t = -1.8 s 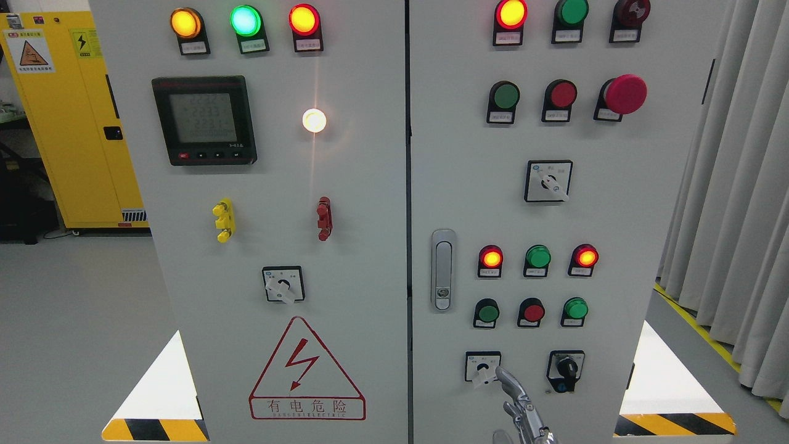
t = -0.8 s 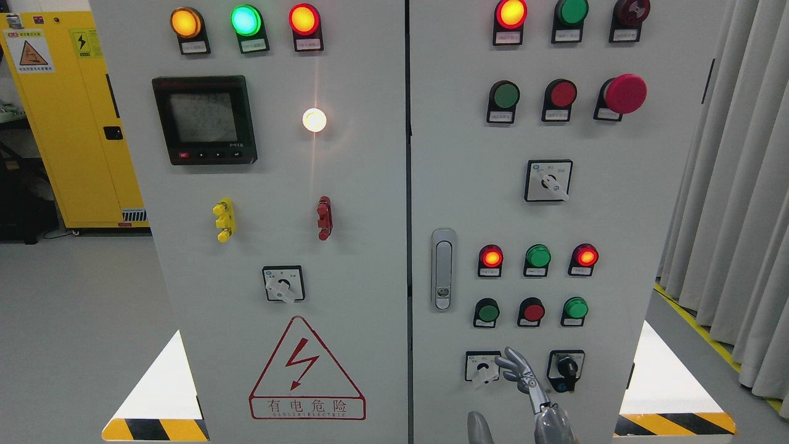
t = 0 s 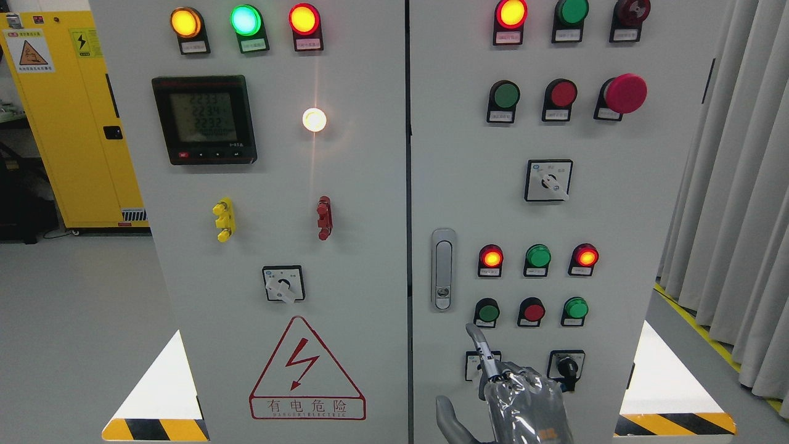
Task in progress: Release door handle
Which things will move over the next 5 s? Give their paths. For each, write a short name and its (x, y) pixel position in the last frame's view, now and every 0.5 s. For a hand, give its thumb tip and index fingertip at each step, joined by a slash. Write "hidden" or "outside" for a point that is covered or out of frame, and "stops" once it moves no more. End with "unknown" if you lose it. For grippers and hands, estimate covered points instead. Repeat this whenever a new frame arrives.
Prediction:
robot hand: (441, 398)/(469, 326) (433, 376)/(454, 305) (428, 364)/(443, 292) (427, 356)/(443, 291) (426, 357)/(442, 291) (425, 359)/(441, 291) (425, 361)/(441, 291) (425, 363)/(441, 292) (423, 365)/(441, 294) stops

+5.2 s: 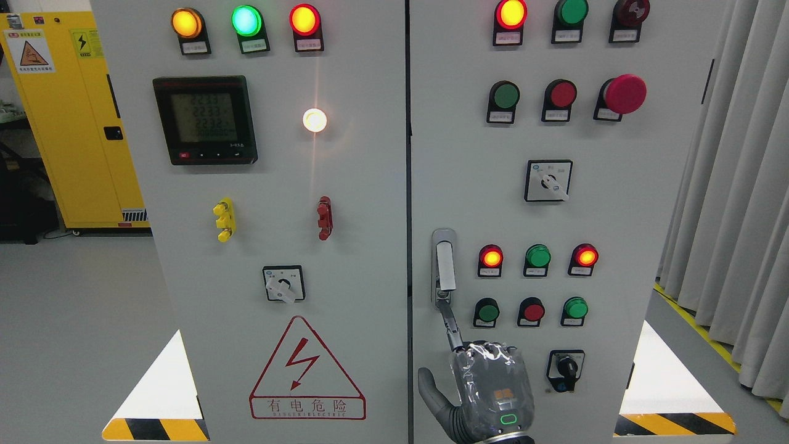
robot hand: (423, 371)/(440, 301) (423, 369)/(441, 301) (424, 365)/(443, 295) (429, 355)/(450, 322) (431, 338)/(461, 327) (430, 318)/(473, 316) (431, 308)/(473, 305) (431, 298)/(472, 295) (431, 288)/(471, 284) (433, 286)/(471, 284) (438, 283)/(469, 285)

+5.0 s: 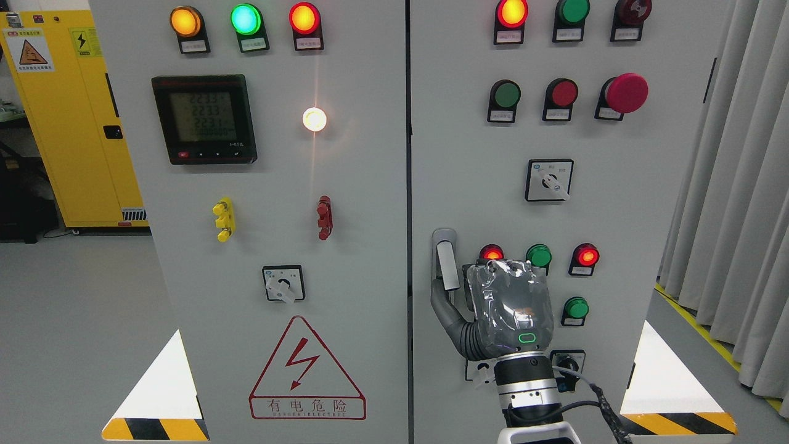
robot hand: (438, 282)/(469, 285) (439, 282)/(470, 285) (441, 282)/(472, 286) (441, 283)/(474, 286) (441, 284)/(476, 286) (441, 285)/(478, 286) (441, 285)/(479, 286) (442, 285)/(481, 286) stops

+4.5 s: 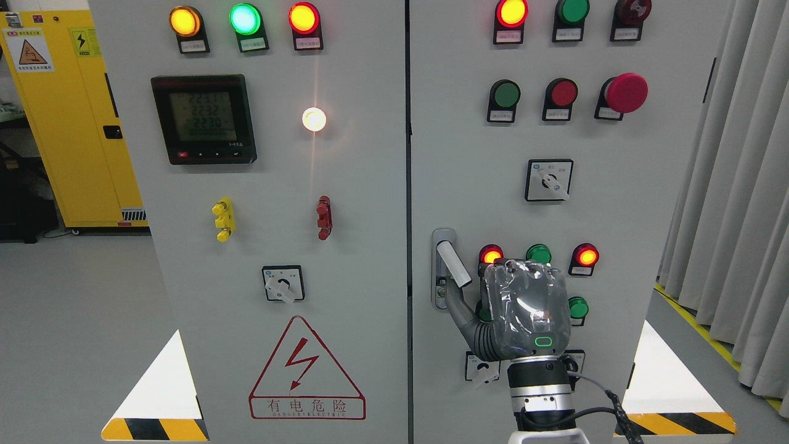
robot hand: (450, 282)/(485, 284) (453, 282)/(485, 282) (456, 282)/(485, 280) (459, 281)/(485, 279) (461, 280)/(487, 277) (464, 279)/(489, 275) (465, 277)/(490, 273) (466, 274)/(492, 271) (468, 272)/(494, 270) (468, 271)/(496, 269) (476, 292)/(504, 293)

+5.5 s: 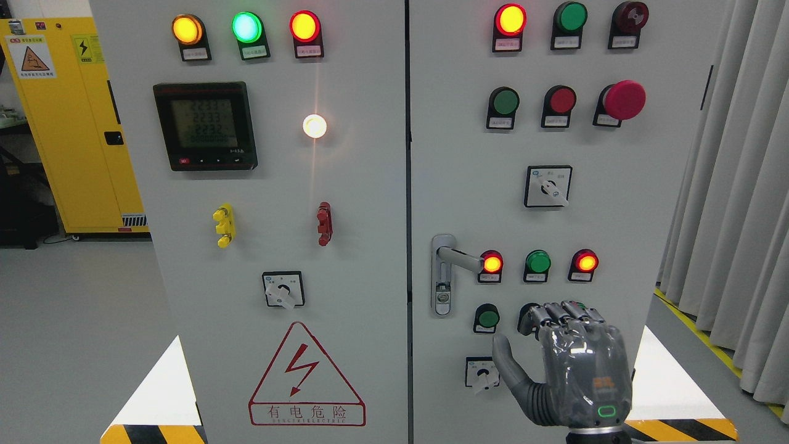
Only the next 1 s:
robot hand: (499, 337)/(524, 327) (509, 330)/(540, 293) (519, 323)/(556, 259)

